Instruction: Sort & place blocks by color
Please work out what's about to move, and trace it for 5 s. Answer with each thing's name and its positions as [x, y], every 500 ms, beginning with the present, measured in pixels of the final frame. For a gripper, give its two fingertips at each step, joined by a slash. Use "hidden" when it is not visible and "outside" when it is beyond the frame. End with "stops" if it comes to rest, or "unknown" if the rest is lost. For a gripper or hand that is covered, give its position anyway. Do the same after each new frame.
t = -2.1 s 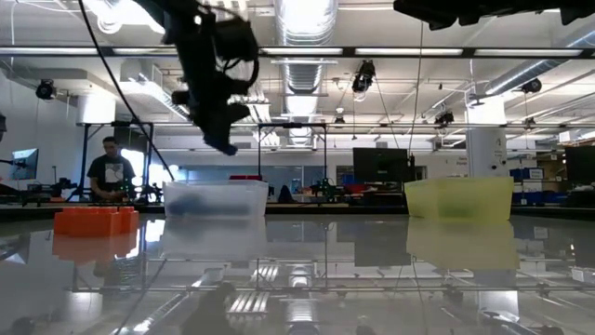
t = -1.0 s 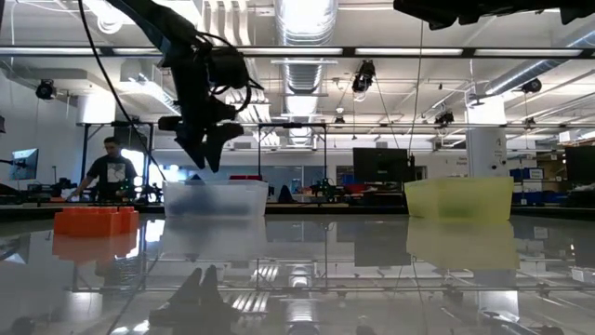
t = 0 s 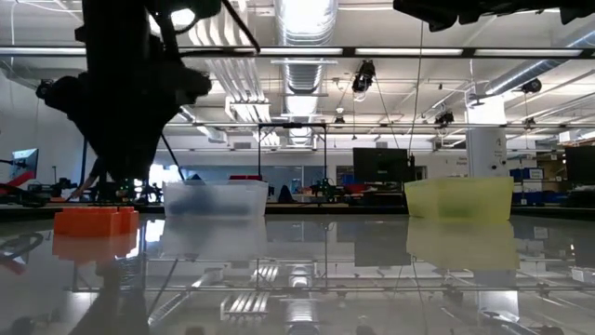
long orange block: [102, 220] [101, 220] [116, 220] [180, 221] [180, 221] [180, 221] [180, 221] [180, 221] [180, 221] [183, 221] [193, 194]
robot's left gripper: [123, 175]/[143, 175] [110, 200]/[115, 201] [124, 208]/[125, 208] [232, 184]/[232, 184] [224, 182]/[225, 181] [225, 182]/[225, 181] [215, 181]/[215, 181] [160, 199]/[158, 199] [181, 196]/[167, 200] [193, 207]/[181, 216] [185, 214]/[178, 219]

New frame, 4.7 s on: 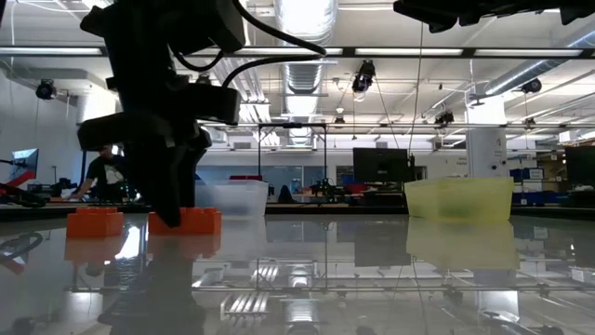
long orange block: [185, 221] [199, 176] [213, 130] hidden hidden hidden hidden hidden hidden hidden hidden
robot's left gripper: [187, 213]/[174, 221] [186, 212]/[180, 216] [211, 134]/[206, 131] [32, 13]/outside outside outside outside outside outside [128, 133]/[165, 126] [85, 199]/[122, 204]

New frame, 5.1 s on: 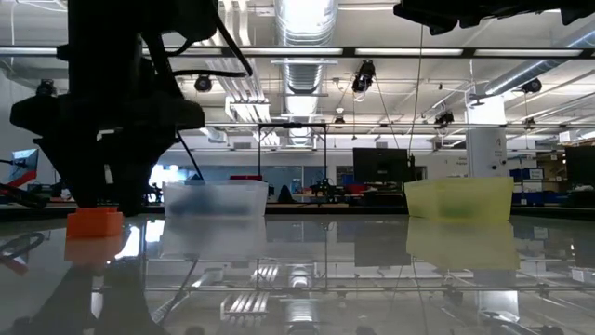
short orange block: [95, 222] [115, 184] [136, 146] hidden hidden hidden hidden hidden hidden hidden hidden
robot's left gripper: [90, 207]/[127, 211] [88, 224]/[118, 228] [125, 202]/[141, 202] [45, 33]/outside outside outside outside outside [255, 80]/[255, 80] [201, 66]/[200, 65] [153, 58]/[152, 57]
robot's right gripper: [404, 3]/[396, 10] [404, 4]/[396, 10] [404, 4]/[396, 10] [404, 4]/[396, 10] [404, 3]/[396, 9] [404, 3]/[396, 10] [404, 4]/[396, 10] [417, 36]/[408, 41] [448, 61]/[440, 65] [469, 46]/[464, 48] [486, 50]/[483, 51]

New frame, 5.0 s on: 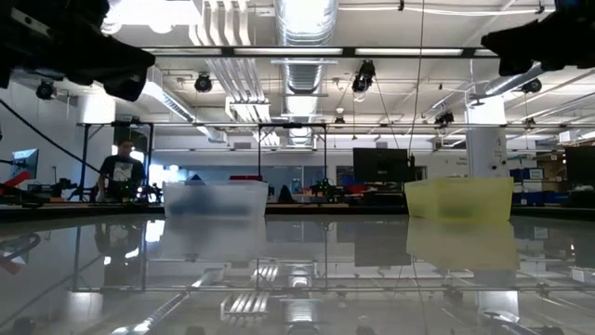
robot's left gripper: [153, 58]/[152, 57] [129, 51]/[128, 50] [129, 56]/[128, 55] [132, 75]/[131, 74] [133, 90]/[132, 89] [134, 101]/[133, 101] [133, 111]/[132, 110] [133, 116]/[132, 116] stops
robot's right gripper: [486, 50]/[483, 51] [486, 50]/[482, 52] [489, 72]/[485, 74] [490, 83]/[486, 82] stops

